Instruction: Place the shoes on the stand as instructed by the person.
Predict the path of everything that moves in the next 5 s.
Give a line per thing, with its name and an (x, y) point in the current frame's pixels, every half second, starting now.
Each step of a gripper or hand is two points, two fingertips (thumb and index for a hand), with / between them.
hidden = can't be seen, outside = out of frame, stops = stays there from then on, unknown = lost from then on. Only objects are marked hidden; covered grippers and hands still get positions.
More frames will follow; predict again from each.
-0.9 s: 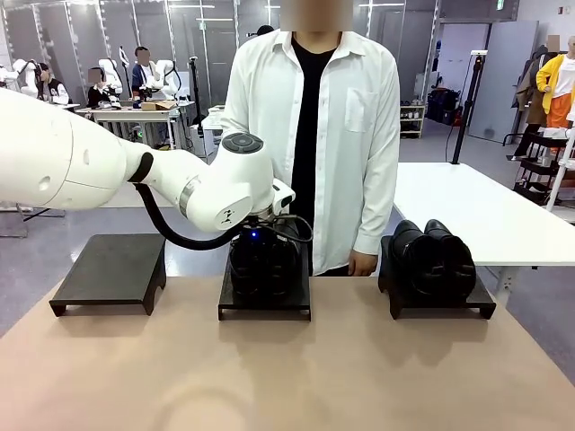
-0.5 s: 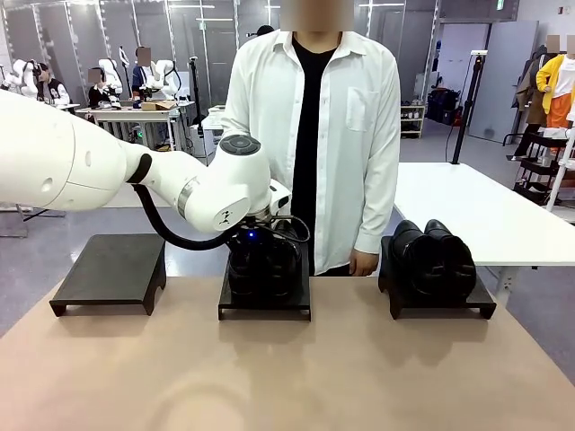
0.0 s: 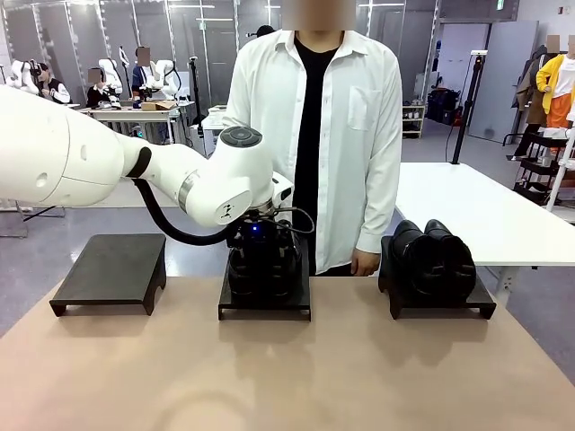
hand on the right: (352, 273)/(358, 276) (354, 273)/(360, 276) (356, 272)/(362, 276) (358, 272)/(363, 275) (351, 272)/(357, 275) (341, 271)/(347, 275) stops
robot's left gripper: (280, 254)/(246, 254) (280, 253)/(244, 253) (280, 253)/(245, 253) (280, 253)/(245, 253) (273, 233)/(237, 237) (229, 232)/(193, 248) (129, 227)/(111, 260) (18, 257)/(23, 293) outside stops

